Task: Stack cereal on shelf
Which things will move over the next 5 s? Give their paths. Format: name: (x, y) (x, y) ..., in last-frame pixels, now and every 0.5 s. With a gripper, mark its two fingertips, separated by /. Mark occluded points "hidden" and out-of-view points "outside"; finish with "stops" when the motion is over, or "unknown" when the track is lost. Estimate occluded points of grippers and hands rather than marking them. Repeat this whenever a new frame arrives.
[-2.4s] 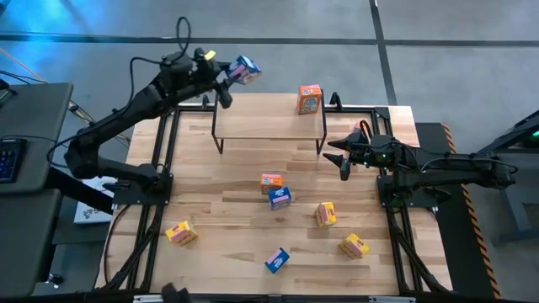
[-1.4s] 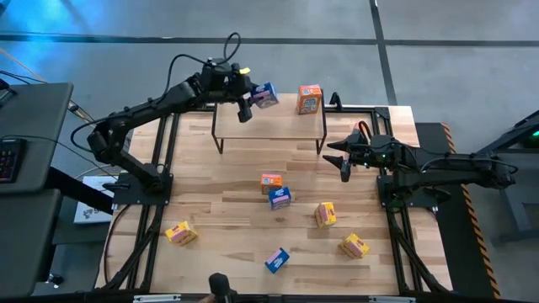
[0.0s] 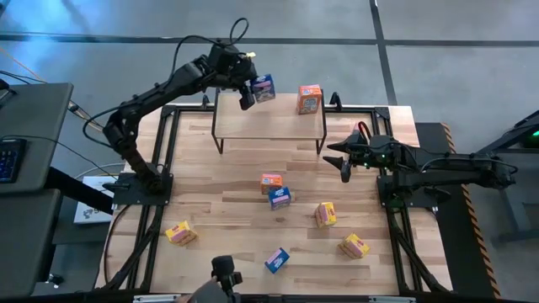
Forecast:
blue cereal box: (263, 88) (265, 93) (267, 98) (266, 99) (265, 97) stops
robot's left gripper: (259, 79)/(262, 89) (265, 88)/(267, 97) (265, 90)/(266, 99) (264, 90)/(265, 99) (263, 87)/(265, 99) (263, 77)/(266, 90) (241, 74)/(246, 86) (241, 98)/(245, 109) (248, 98)/(252, 110) (249, 91)/(254, 102) (252, 89)/(258, 100)

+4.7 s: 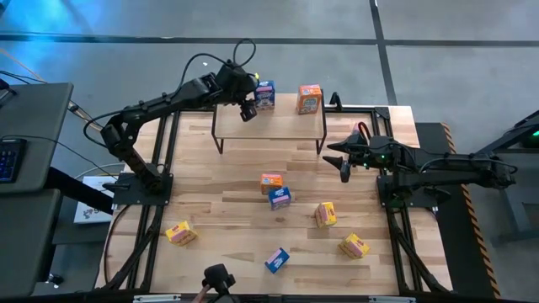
robot's left gripper: (250, 89)/(255, 100) (254, 91)/(259, 102) (256, 90)/(261, 101) (253, 87)/(259, 98) (245, 90)/(250, 103) (237, 101)/(242, 114) (233, 110)/(238, 123) (226, 124)/(231, 136) (231, 132)/(235, 144) stops
robot's right gripper: (322, 156)/(326, 146) (322, 155)/(326, 145) (322, 155)/(326, 145) (322, 155)/(326, 145) (322, 155)/(326, 145) (321, 153)/(325, 143) (320, 157)/(325, 143) (333, 170)/(324, 153) (345, 163)/(332, 147) (329, 168)/(333, 159) (321, 198)/(329, 189)

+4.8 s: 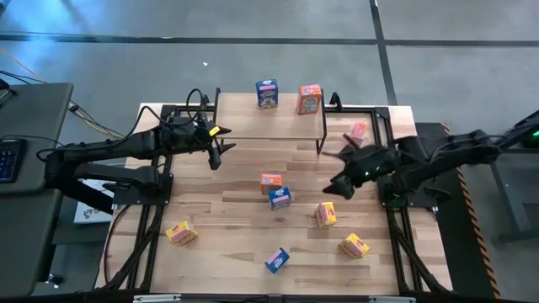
robot's left gripper: (232, 131)/(236, 144) (233, 129)/(237, 142) (233, 129)/(238, 142) (234, 128)/(238, 141) (234, 128)/(238, 141) (234, 128)/(238, 140) (234, 127)/(239, 142) (232, 123)/(238, 140) (232, 119)/(239, 136) (232, 120)/(238, 137) (236, 128)/(240, 145)
robot's right gripper: (323, 191)/(330, 183) (328, 201)/(338, 191) (339, 229)/(354, 218) (342, 240)/(358, 228) (346, 243)/(362, 232) (346, 249)/(362, 237) (347, 254)/(362, 241) (345, 255)/(361, 243) (348, 253)/(360, 244) (350, 252)/(359, 245) (356, 248)/(365, 241)

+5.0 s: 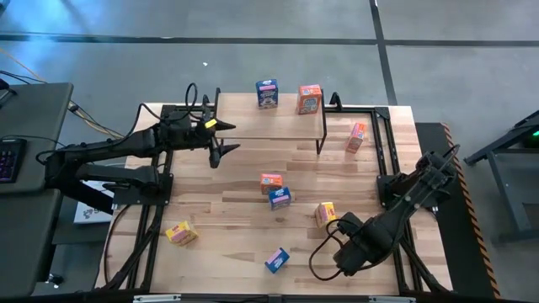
yellow cereal box: hidden (331, 233) (313, 201) (295, 168) (288, 160) (280, 158) (273, 156) stops
robot's left gripper: (236, 128)/(240, 145) (241, 139)/(241, 157) (249, 149)/(248, 168) (262, 150)/(262, 168) (274, 148)/(274, 166) (276, 147)/(276, 166) (276, 148)/(276, 166) stops
robot's right gripper: (356, 248)/(365, 241) (336, 239)/(342, 228) (314, 197)/(317, 185) (298, 170)/(299, 159) (294, 165)/(295, 153) (290, 164)/(291, 152) (286, 163)/(287, 151) (286, 162)/(287, 151) (285, 163)/(287, 151) (283, 165)/(286, 148) (287, 164)/(290, 146)

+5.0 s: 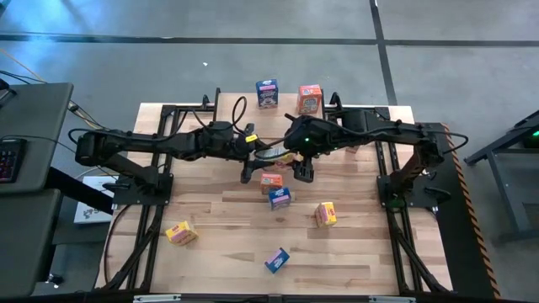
yellow cereal box: (275, 156) (259, 144) (248, 128) (243, 125) (240, 126) (243, 138) (243, 144) stops
robot's left gripper: (274, 151)/(274, 163) (258, 137)/(259, 149) (244, 122)/(247, 134) (231, 115)/(236, 124) (236, 121)/(239, 129) (240, 133)/(242, 143) (239, 138)/(240, 149) stops
robot's right gripper: (287, 164)/(290, 146) (291, 161)/(294, 143) (291, 161)/(294, 143) (291, 161)/(293, 143) (290, 161)/(292, 142) (284, 159)/(286, 140) (270, 150)/(271, 129) (261, 148)/(262, 130) (258, 149)/(259, 131) (257, 147)/(258, 136) (257, 147)/(258, 138)

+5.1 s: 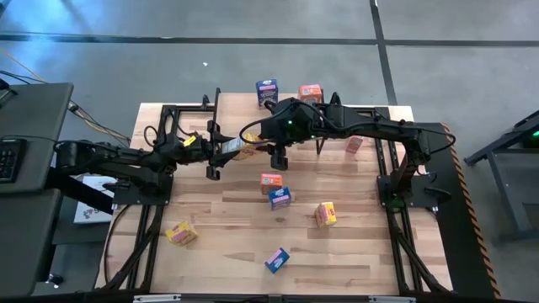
yellow cereal box: (243, 145) (243, 146) (253, 151) (255, 154) (258, 156) (260, 157) (261, 157) (262, 157) (260, 153) (255, 143) (250, 133)
robot's left gripper: (240, 142)/(240, 152) (240, 138)/(240, 156) (244, 142)/(243, 158) (253, 143)/(253, 159) (256, 141)/(256, 158) (258, 145)/(257, 162) (264, 145)/(262, 161) (263, 147)/(262, 160) (263, 150)/(262, 158) (263, 151)/(262, 159) (252, 132)/(251, 140)
robot's right gripper: (257, 147)/(258, 138) (257, 147)/(258, 138) (266, 152)/(266, 143) (270, 154)/(271, 146) (272, 158)/(272, 149) (270, 157)/(271, 149) (273, 159)/(273, 151) (272, 159)/(273, 150) (272, 159)/(273, 150) (273, 160)/(274, 146) (281, 149)/(283, 133)

